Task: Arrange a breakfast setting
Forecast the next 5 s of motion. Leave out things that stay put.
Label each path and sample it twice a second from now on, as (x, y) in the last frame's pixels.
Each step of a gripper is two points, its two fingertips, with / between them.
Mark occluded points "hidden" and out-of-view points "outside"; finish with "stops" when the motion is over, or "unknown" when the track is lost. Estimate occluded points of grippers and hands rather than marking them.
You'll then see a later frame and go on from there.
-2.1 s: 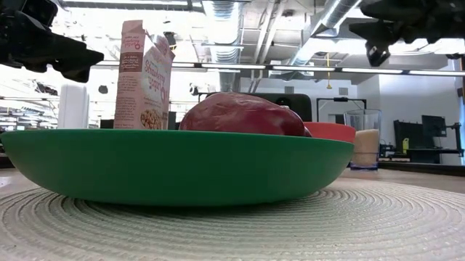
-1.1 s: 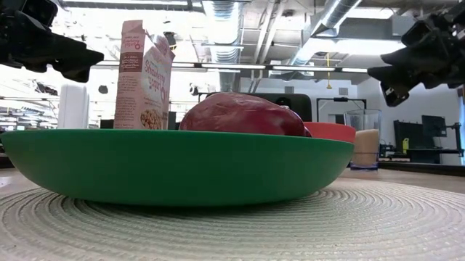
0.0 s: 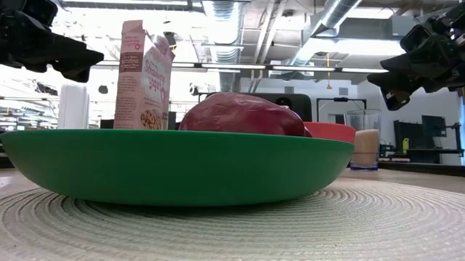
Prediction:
robot's left gripper: (104, 58)/(89, 49) (104, 58)/(89, 49) (106, 57)/(92, 46) (85, 38)/(60, 19) outside outside outside outside outside outside outside

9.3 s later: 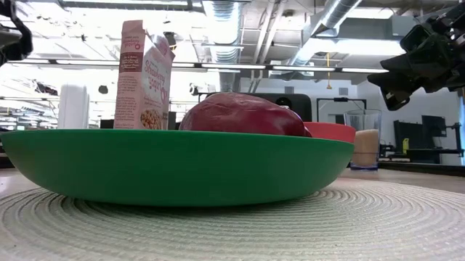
robot's right gripper: (381, 70)/(369, 82) (381, 70)/(369, 82) (378, 57)/(367, 72) (368, 33)/(362, 53) (367, 27)/(362, 46) outside/(353, 3) outside outside outside outside outside

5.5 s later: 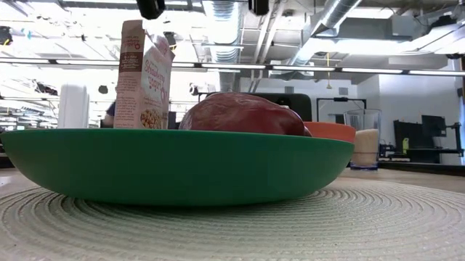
spoon with green and white handle: hidden hidden hidden hidden (388, 12) (387, 14) (383, 16) (393, 48) (416, 119) (410, 167) (414, 181)
robot's right gripper: outside outside outside outside (358, 3)/(359, 7) (351, 23)/(351, 27) (345, 27)/(346, 32) (346, 52)/(348, 57) (359, 101)/(361, 106) (353, 138)/(357, 142) (358, 145)/(370, 159)

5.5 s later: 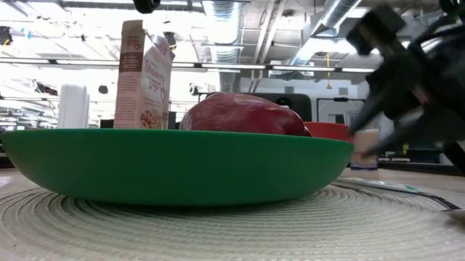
red bowl: (315, 145) (315, 145) (315, 145) (315, 145) (316, 145) (318, 146) (321, 146) (325, 146) (331, 146) (336, 146) (337, 146)
robot's right gripper: (348, 128)/(363, 147) (299, 47)/(305, 64) (325, 81)/(326, 91) (340, 100)/(339, 107) (333, 110)/(332, 115) (334, 123)/(333, 128) (331, 127)/(330, 132) (329, 127)/(329, 130) (329, 110)/(329, 111) (334, 108)/(334, 108) (319, 119)/(319, 121)

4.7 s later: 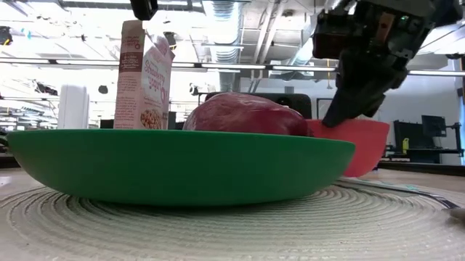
green plate: (180, 165) (168, 165) (155, 165) (150, 165) stops
dark red sweet potato: (246, 126) (235, 125) (223, 124) (218, 124) stops
robot's right gripper: (331, 123)/(331, 124) (319, 120)/(319, 122) (325, 120)/(325, 123) (319, 107)/(319, 118) (308, 69)/(309, 82) outside/(322, 6) outside (386, 7)/(376, 20) (388, 27)/(378, 39) (385, 60)/(377, 72) (386, 67)/(379, 79)

